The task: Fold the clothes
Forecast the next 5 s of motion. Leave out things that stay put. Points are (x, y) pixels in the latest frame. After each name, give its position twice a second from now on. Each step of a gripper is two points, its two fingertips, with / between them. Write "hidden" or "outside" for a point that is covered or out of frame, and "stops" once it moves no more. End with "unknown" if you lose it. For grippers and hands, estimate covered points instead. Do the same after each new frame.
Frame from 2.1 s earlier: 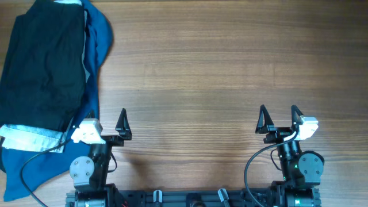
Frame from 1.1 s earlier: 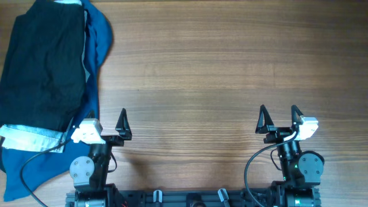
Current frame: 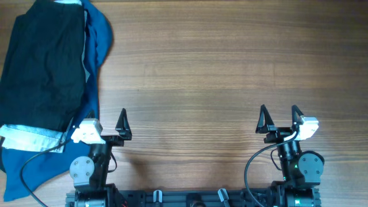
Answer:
black shorts: (45, 68) (45, 68) (45, 68) (45, 68) (45, 68) (45, 68) (45, 68) (45, 68) (45, 67) (72, 52) (193, 82)
robot's left gripper: (94, 110)/(123, 109) (95, 109)/(124, 109) (96, 108)/(123, 107) (87, 88)/(116, 83) (83, 66)/(112, 57) (24, 60)/(48, 43) (9, 71)/(28, 53) (19, 70)/(25, 64) (17, 47)/(17, 47) (164, 15)/(164, 15) (245, 37)/(263, 43)
robot's right gripper: (264, 105)/(292, 106) (268, 103)/(295, 104) (265, 100)/(294, 98) (260, 61)/(290, 58) (257, 45)/(286, 43) (257, 44)/(285, 44) (255, 47)/(282, 48) (255, 46)/(282, 49) (256, 43)/(282, 47) (267, 39)/(293, 45) (320, 40)/(340, 54)

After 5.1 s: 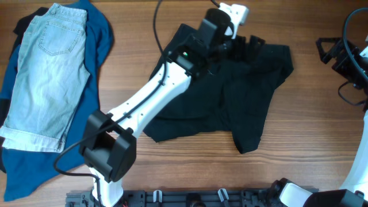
black shorts: (217, 89) (214, 88) (210, 87) (208, 86) (192, 79) (169, 74) (169, 74) (169, 74) (169, 74) (166, 75) (166, 75)
robot's left gripper: (237, 33)/(263, 42) (158, 3)/(184, 2) (165, 23)/(188, 24) (182, 39)/(188, 40) (155, 15)/(155, 15) (153, 15)/(153, 15) (141, 17)/(141, 17) (141, 17)/(141, 17) (134, 20)/(134, 20) stops
robot's right gripper: (318, 41)/(339, 54) (275, 49)/(301, 54) (268, 60)/(291, 66) (273, 60)/(293, 65) (258, 54)/(276, 58) (198, 56)/(217, 58) (202, 47)/(221, 53) (216, 58)/(216, 59) (209, 75)/(221, 75) (187, 74)/(201, 67) (183, 79)/(193, 72)

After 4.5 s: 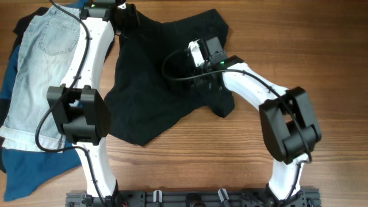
black shorts: (166, 75) (166, 75) (170, 76) (180, 78) (184, 80) (187, 80) (198, 79) (210, 78) (221, 78) (221, 78) (222, 74)
robot's left gripper: (131, 21)/(131, 21) (131, 21)/(131, 21) (131, 22)/(131, 22) (126, 24)/(126, 24) (113, 33)/(134, 28) (90, 10)/(122, 3) (87, 15)/(118, 8) (107, 28)/(134, 23) (118, 57)/(142, 58) (130, 70)/(139, 71) (141, 62)/(141, 62)
robot's right gripper: (186, 75)/(201, 68) (184, 78)/(193, 73) (210, 62)/(211, 62) (267, 73)/(267, 73) (273, 91)/(280, 95) (237, 83)/(257, 87) (215, 100)/(233, 106) (265, 61)/(280, 71) (264, 42)/(283, 51) (234, 52)/(254, 55) (217, 104)/(238, 106)

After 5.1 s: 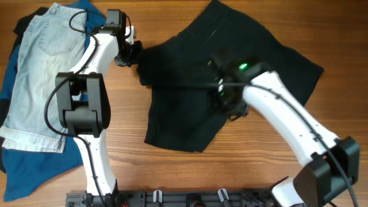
black shorts: (222, 73) (215, 76) (207, 79) (200, 82) (191, 88) (185, 90) (185, 88) (191, 91) (194, 92) stops
robot's left gripper: (141, 60)/(141, 60) (142, 59)/(142, 59) (131, 60)/(131, 60) (109, 67)/(109, 67) (99, 71)/(111, 66) (102, 54)/(129, 46) (102, 52)/(130, 45) (106, 54)/(134, 48) (106, 51)/(133, 44) (131, 44)/(153, 50) (122, 81)/(142, 84)
robot's right gripper: (210, 112)/(231, 113) (197, 141)/(213, 142) (222, 142)/(222, 142) (247, 128)/(247, 129) (247, 110)/(263, 116) (239, 107)/(254, 112) (246, 71)/(258, 75) (252, 90)/(266, 95) (243, 90)/(262, 95) (229, 94)/(248, 99) (217, 95)/(233, 98)

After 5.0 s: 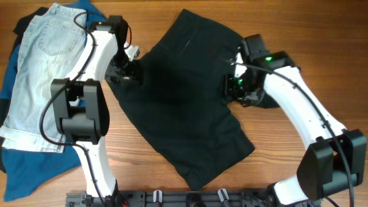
black shorts: (196, 92) (196, 92) (235, 81) (235, 80) (235, 78) (231, 79) (220, 85) stops
robot's left gripper: (122, 81)/(142, 84) (119, 102)/(138, 101) (140, 113)/(154, 111) (160, 122)/(173, 121) (152, 80)/(168, 81) (143, 92)/(160, 95) (129, 115)/(146, 109) (123, 118)/(136, 111) (120, 106)/(128, 100) (128, 124)/(140, 114) (131, 120)/(140, 112)
robot's right gripper: (217, 95)/(233, 98) (202, 108)/(217, 110) (235, 85)/(248, 89) (247, 62)/(267, 66) (232, 57)/(255, 62) (231, 58)/(254, 63) (231, 58)/(254, 63) (234, 57)/(258, 64) (279, 98)/(306, 124) (269, 114)/(292, 141) (267, 116)/(288, 141)

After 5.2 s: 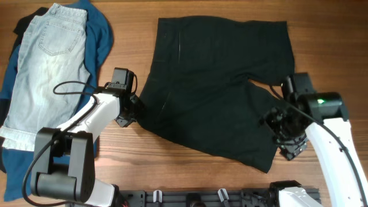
black shorts: (218, 87) (218, 87) (217, 86) (212, 82) (205, 80) (207, 77) (210, 73) (212, 68) (215, 60) (213, 55) (214, 50)
robot's left gripper: (136, 115)/(136, 115) (137, 115)/(137, 115) (137, 115)/(137, 115) (128, 102)/(128, 102) (120, 110)/(120, 110) (128, 88)/(128, 88) (131, 54)/(131, 54) (133, 50)/(133, 50) (133, 49)/(133, 49) (131, 46)/(131, 46) (126, 41)/(126, 41)
robot's right gripper: (262, 129)/(280, 152) (250, 155)/(260, 176) (258, 166)/(258, 166) (269, 135)/(269, 135) (297, 114)/(298, 115) (280, 79)/(280, 79) (268, 63)/(269, 63) (267, 42)/(267, 42) (265, 22)/(265, 22) (256, 11)/(256, 11) outside

